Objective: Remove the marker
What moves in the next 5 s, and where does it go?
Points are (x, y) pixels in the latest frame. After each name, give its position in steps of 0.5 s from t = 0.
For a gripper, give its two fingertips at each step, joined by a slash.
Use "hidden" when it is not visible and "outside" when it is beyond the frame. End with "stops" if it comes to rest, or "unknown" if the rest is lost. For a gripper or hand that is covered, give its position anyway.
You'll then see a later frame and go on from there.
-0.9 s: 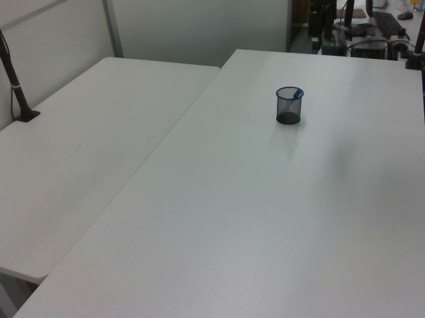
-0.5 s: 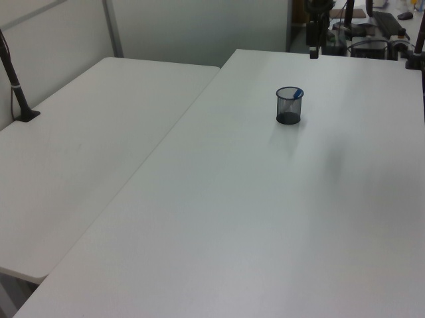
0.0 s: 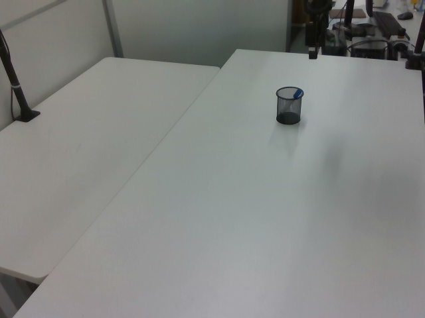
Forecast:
blue-capped white marker: (292, 104) (292, 104) (292, 104) (292, 104) (292, 104) (292, 101) (296, 75) (308, 77) (318, 121) (331, 150) (312, 159)
gripper: (320, 48)/(312, 59) (311, 55)/(302, 66) (310, 74)/(304, 85) (305, 85)/(301, 94) (301, 89)/(298, 97) (299, 90)/(298, 94) (297, 57)/(295, 60) (308, 50)/(306, 53) (315, 102)/(314, 105) (315, 132)/(315, 135) (286, 136)/(283, 142)

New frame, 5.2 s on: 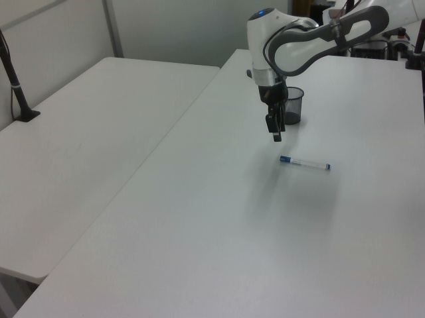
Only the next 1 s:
gripper: (282, 133)/(278, 142) (290, 80)/(282, 94) (313, 63)/(305, 78)

